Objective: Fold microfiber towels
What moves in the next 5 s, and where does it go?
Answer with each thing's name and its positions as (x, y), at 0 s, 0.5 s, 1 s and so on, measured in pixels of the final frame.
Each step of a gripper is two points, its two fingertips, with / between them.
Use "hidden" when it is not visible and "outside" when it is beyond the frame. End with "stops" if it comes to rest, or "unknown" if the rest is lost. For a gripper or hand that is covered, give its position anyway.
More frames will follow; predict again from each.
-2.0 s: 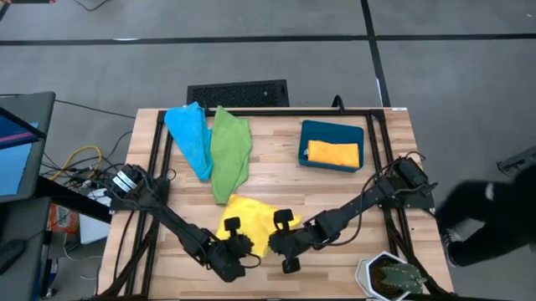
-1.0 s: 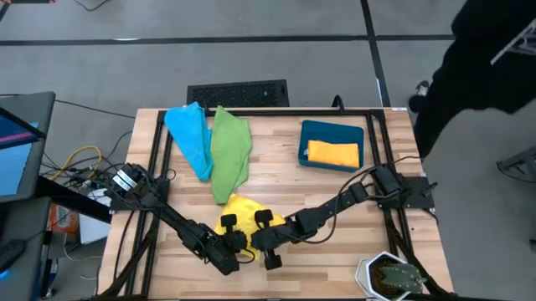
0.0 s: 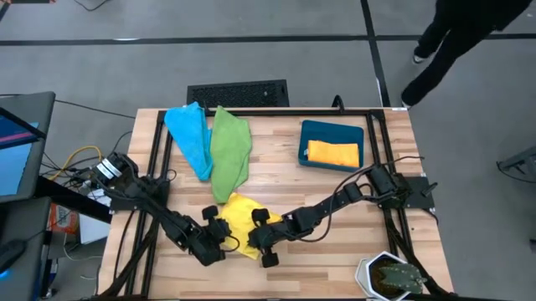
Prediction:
yellow microfiber towel: (250, 225) (254, 223) (260, 230) (260, 230) (258, 224) (256, 221) stops
robot's left gripper: (230, 232)/(230, 232) (234, 227)/(234, 227) (244, 238)/(244, 238) (238, 234)/(238, 234) (231, 220)/(231, 220) (239, 207)/(239, 207) (245, 231)/(245, 231) (248, 240)/(248, 240) stops
robot's right gripper: (249, 244)/(248, 241) (245, 236)/(244, 228) (260, 218)/(259, 209) (289, 225)/(288, 218) (290, 226)/(291, 220) (288, 230)/(290, 224) (270, 258)/(268, 251) (261, 270)/(257, 264) (258, 274)/(256, 267) (259, 267)/(259, 266) (259, 258)/(259, 258)

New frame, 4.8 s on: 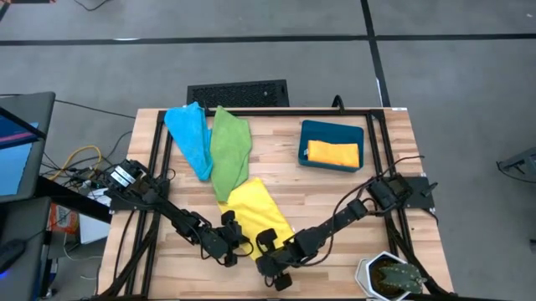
robot's left gripper: (249, 241)/(249, 241) (251, 242)/(251, 242) (242, 236)/(242, 236) (239, 231)/(239, 231) (233, 225)/(233, 225) stops
robot's right gripper: (262, 263)/(262, 263) (254, 251)/(254, 250) (250, 253)/(250, 253) (240, 244)/(240, 244) (236, 234)/(236, 233) (248, 270)/(246, 266) (249, 276)/(244, 263) (250, 278)/(245, 266) (251, 270)/(250, 267) (246, 261)/(245, 261) (250, 265)/(250, 264)

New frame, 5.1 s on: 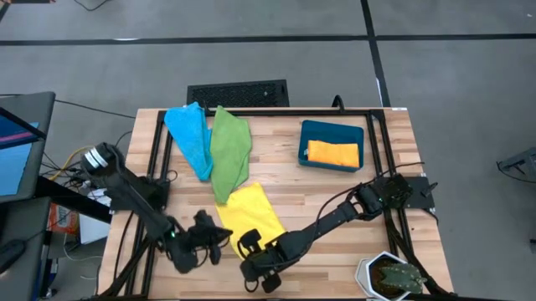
yellow microfiber towel: (251, 224) (251, 224) (251, 224) (248, 220) (246, 222) (243, 224) (241, 227) stops
robot's left gripper: (233, 231)/(233, 231) (245, 250)/(245, 250) (241, 251)/(241, 251) (239, 254)/(239, 254) (239, 257)/(239, 257) (232, 258)/(232, 258) (228, 257)/(228, 257) (225, 258)/(225, 258) (221, 258)/(221, 258) (212, 233)/(212, 233) (211, 226)/(211, 226)
robot's right gripper: (250, 265)/(249, 264) (249, 265)/(249, 264) (250, 265)/(249, 264) (241, 249)/(241, 249) (232, 249)/(231, 248) (228, 245)/(228, 245) (225, 248)/(224, 246) (224, 247)/(223, 245) (223, 248)/(223, 246) (223, 249)/(222, 248) (218, 244)/(217, 243)

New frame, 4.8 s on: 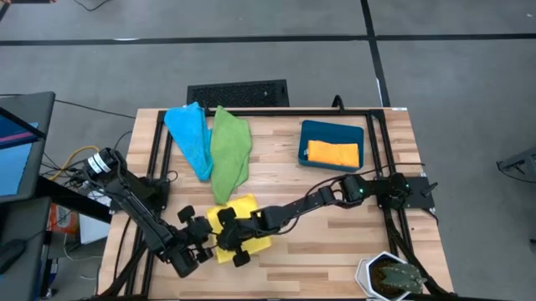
robot's left gripper: (212, 229)/(212, 229) (211, 226)/(211, 226) (211, 227)/(211, 227) (213, 228)/(213, 229) (214, 225)/(219, 235) (216, 228)/(219, 235) (221, 236)/(221, 236) (219, 238)/(219, 238) (217, 240)/(217, 240) (215, 239)/(215, 239) (213, 238)/(215, 241)
robot's right gripper: (218, 246)/(218, 244) (216, 240)/(216, 238) (216, 242)/(213, 232) (247, 218)/(245, 208) (263, 220)/(261, 210) (263, 226)/(261, 216) (262, 226)/(260, 216) (249, 225)/(248, 222) (252, 219)/(252, 217) stops

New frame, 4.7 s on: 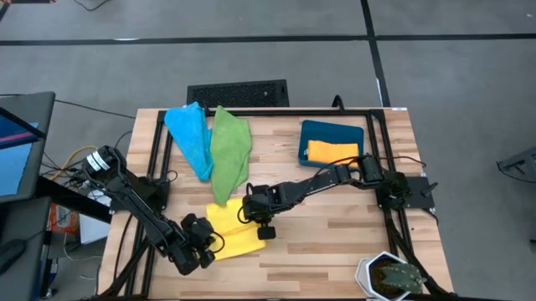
robot's left gripper: (214, 239)/(215, 240) (211, 233)/(215, 240) (222, 239)/(225, 245) (223, 239)/(223, 239) (223, 238)/(223, 238) (224, 237)/(224, 237) (219, 236)/(219, 236) (225, 247)/(225, 247) stops
robot's right gripper: (256, 219)/(256, 218) (256, 220)/(256, 218) (255, 220)/(255, 218) (256, 216)/(256, 216) (245, 225)/(245, 225) (255, 226)/(255, 226) (257, 225)/(257, 225) (257, 225)/(257, 224) (248, 237)/(248, 237) (253, 244)/(253, 243) (254, 245)/(254, 244)

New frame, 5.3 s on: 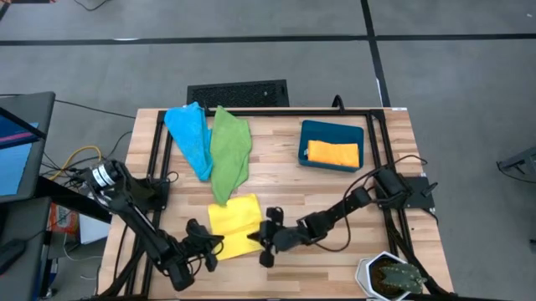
yellow microfiber towel: (236, 227) (236, 227) (237, 226) (239, 226) (242, 226) (243, 226) (245, 223) (249, 227) (250, 230) (250, 237) (248, 241)
green microfiber towel: (229, 153) (229, 153) (229, 153) (229, 153) (229, 153) (229, 153) (229, 154) (230, 157) (233, 167) (236, 178) (237, 183)
robot's left gripper: (224, 238)/(224, 238) (223, 238)/(223, 238) (222, 239)/(222, 239) (218, 234)/(219, 236) (207, 207)/(214, 211) (211, 199)/(219, 204) (220, 201)/(220, 202) (223, 205)/(223, 205) (227, 218)/(227, 218) (233, 228)/(233, 228) (236, 236)/(236, 237)
robot's right gripper: (248, 237)/(248, 237) (251, 228)/(251, 227) (252, 229)/(253, 228) (253, 220)/(254, 218) (255, 195)/(261, 184) (253, 197)/(260, 186) (258, 194)/(261, 190) (259, 191)/(259, 191) (259, 198)/(259, 197) (265, 211)/(265, 211) (268, 219)/(268, 218)

